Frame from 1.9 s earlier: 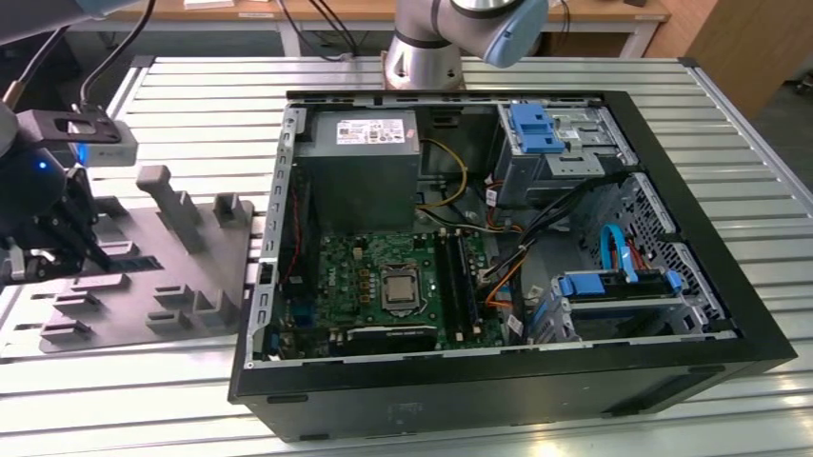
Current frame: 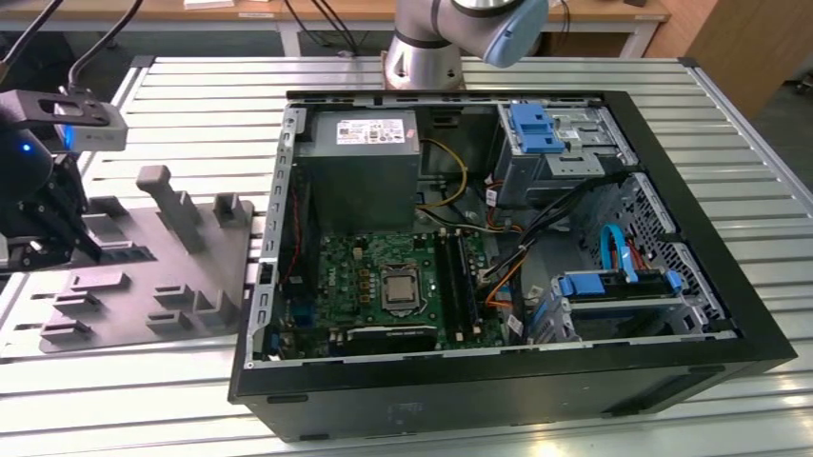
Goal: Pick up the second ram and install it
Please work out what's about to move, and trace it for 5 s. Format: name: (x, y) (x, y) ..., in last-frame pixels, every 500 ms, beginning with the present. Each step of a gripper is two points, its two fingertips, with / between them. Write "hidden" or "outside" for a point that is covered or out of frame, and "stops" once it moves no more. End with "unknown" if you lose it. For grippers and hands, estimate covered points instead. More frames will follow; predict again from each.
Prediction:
blue RAM stick: (81, 259) (79, 256) (76, 254) (74, 251) (71, 249) (69, 246) (66, 244) (64, 242) (61, 239) (59, 236) (56, 234)
gripper: (91, 268)/(90, 271) (87, 265)/(86, 268) (84, 262)/(83, 266) (82, 260)/(81, 263) (79, 258)/(78, 261) (77, 255)/(75, 259) (74, 253)/(73, 256) (71, 251)/(70, 254) (68, 248)/(67, 251) (66, 246)/(64, 249) (63, 243)/(62, 247)

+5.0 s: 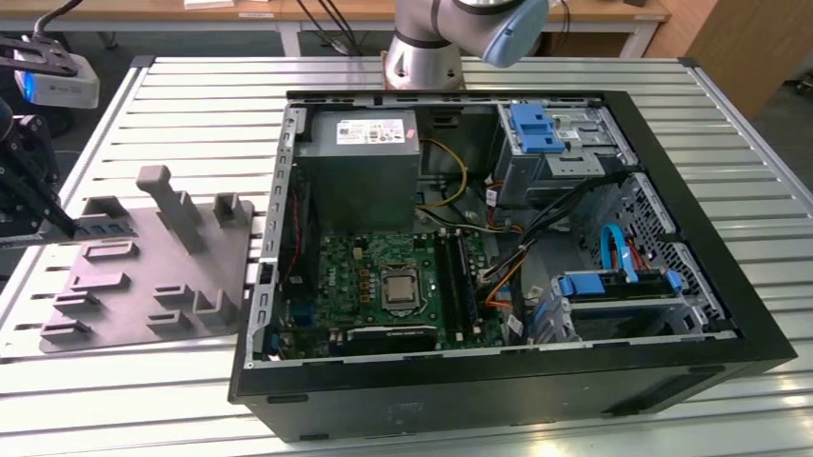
blue RAM stick: (56, 234) (54, 230) (51, 227) (50, 225) (47, 222) (42, 218) (33, 210) (23, 203) (16, 196) stops
gripper: (63, 243)/(62, 247) (60, 241)/(59, 244) (57, 238)/(56, 241) (54, 235)/(53, 239) (50, 232)/(49, 235) (46, 228)/(45, 232) (41, 223)/(39, 226) (32, 215)/(31, 219) (21, 205)/(19, 209) stops

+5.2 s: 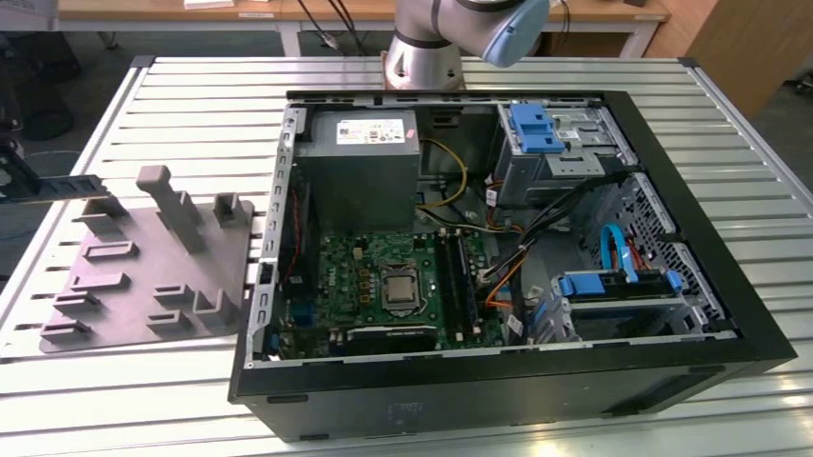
blue RAM stick: (19, 192) (41, 191) (62, 190) (84, 189) (99, 188) (116, 188) (130, 187) (145, 186) (162, 186) (178, 185) (195, 184)
gripper: (22, 201)/(21, 205) (47, 200)/(45, 203) (70, 198)/(68, 202) (90, 197)/(88, 201) (108, 196)/(107, 200) (124, 195)/(123, 199) (139, 194)/(138, 198) (154, 193)/(153, 197) (171, 192)/(170, 196) (188, 191)/(187, 195) (204, 191)/(203, 194)

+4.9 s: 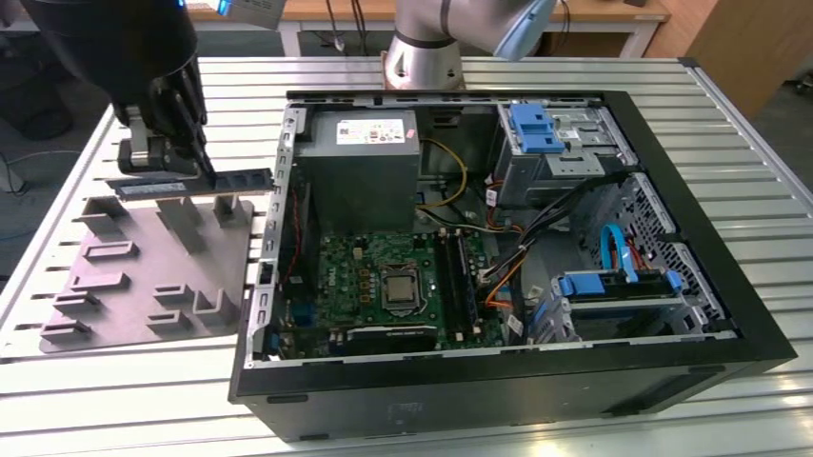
blue RAM stick: (192, 184) (207, 184) (221, 183) (239, 182) (258, 182) (277, 181) (296, 180) (314, 180) (335, 180) (360, 179) (375, 180)
gripper: (201, 191)/(200, 194) (217, 190)/(217, 193) (234, 189)/(233, 192) (250, 188)/(250, 192) (268, 187)/(268, 191) (286, 186)/(286, 190) (303, 185)/(303, 189) (322, 184)/(322, 188) (344, 183)/(345, 187) (367, 182)/(367, 186) (386, 182)/(386, 185)

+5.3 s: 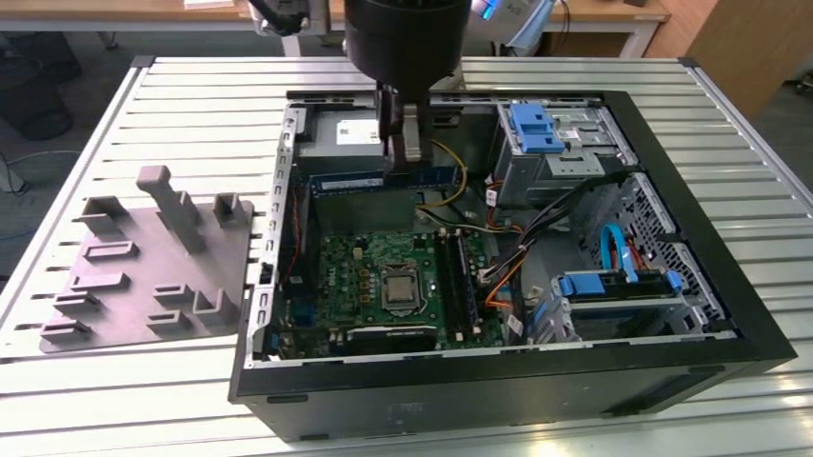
blue RAM stick: (384, 180) (395, 181) (406, 183) (415, 183) (424, 183) (434, 185) (437, 191) (439, 199) (442, 207) (441, 212) (439, 217)
gripper: (393, 183)/(394, 186) (403, 184)/(404, 187) (416, 185)/(416, 188) (424, 185)/(425, 188) (433, 186)/(434, 189) (443, 186)/(444, 190) (450, 189)/(451, 193) (453, 194)/(454, 198) (454, 206)/(455, 209) (454, 213)/(454, 216) (453, 218)/(454, 222)

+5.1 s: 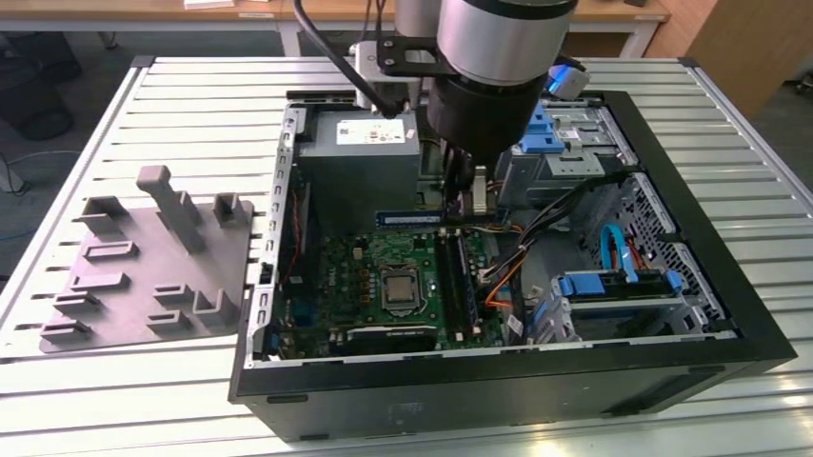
blue RAM stick: (438, 218) (438, 221) (437, 224) (437, 227) (436, 230) (435, 232) stops
gripper: (453, 220)/(453, 223) (452, 225)/(453, 228) (452, 228)/(452, 231) (451, 230)/(452, 234) (451, 233)/(451, 236) (451, 235)/(451, 239) stops

